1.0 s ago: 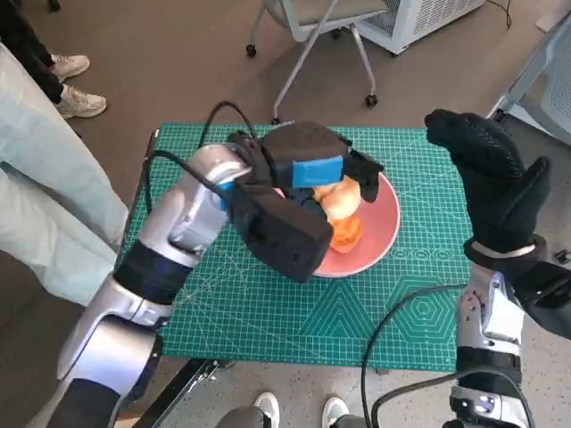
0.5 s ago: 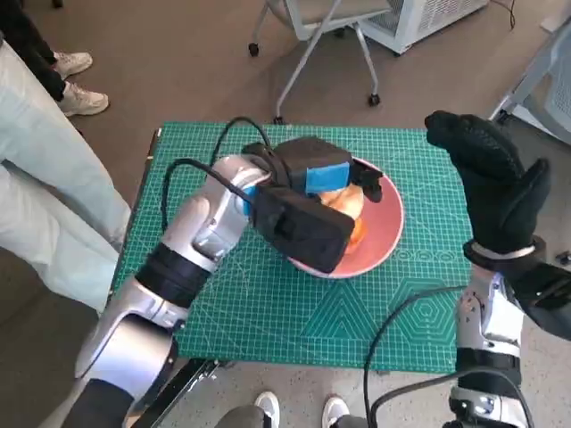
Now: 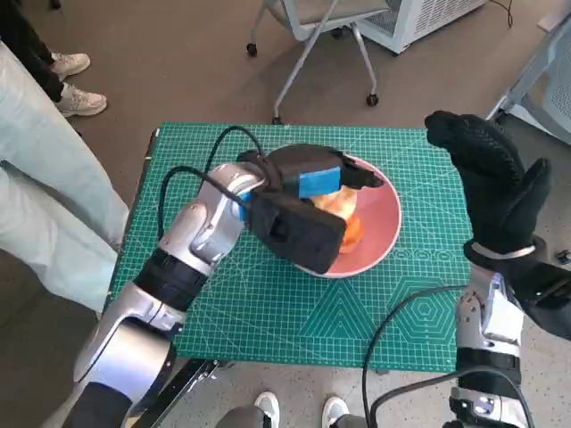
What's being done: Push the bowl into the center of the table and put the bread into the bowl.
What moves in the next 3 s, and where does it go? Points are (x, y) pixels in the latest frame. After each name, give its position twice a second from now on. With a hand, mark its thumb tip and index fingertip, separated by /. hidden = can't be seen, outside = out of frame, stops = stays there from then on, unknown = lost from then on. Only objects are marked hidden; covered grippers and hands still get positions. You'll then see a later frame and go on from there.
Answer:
round pale bread bun: (335, 201) (306, 238) (317, 243) stops
left robot hand: (326, 223)/(382, 183) (326, 232)/(384, 163) (302, 210)/(347, 115) (285, 169)/(289, 35) (272, 167)/(271, 33) (263, 168)/(260, 32) (262, 170)/(260, 34)
right robot hand: (544, 160)/(428, 119) (542, 160)/(426, 119) (546, 150)/(426, 109) (550, 129)/(425, 84) (534, 116)/(416, 70) (525, 108)/(410, 62) (528, 107)/(410, 59)

